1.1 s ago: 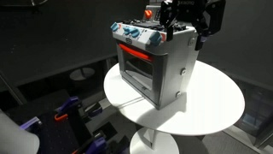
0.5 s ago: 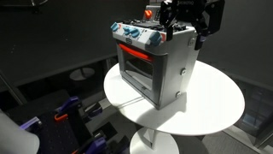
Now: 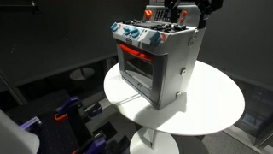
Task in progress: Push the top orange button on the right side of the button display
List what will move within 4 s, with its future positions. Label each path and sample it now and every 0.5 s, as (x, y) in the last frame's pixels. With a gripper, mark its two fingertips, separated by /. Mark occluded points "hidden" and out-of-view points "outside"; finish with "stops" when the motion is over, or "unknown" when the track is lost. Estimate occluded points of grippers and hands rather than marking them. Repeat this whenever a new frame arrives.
black robot gripper: (174, 23)/(200, 28) (179, 17)/(202, 19) (181, 15)/(203, 17) (184, 13)/(205, 15) (185, 13)/(205, 15) (186, 11)/(206, 14) (183, 8)/(204, 11) outside outside

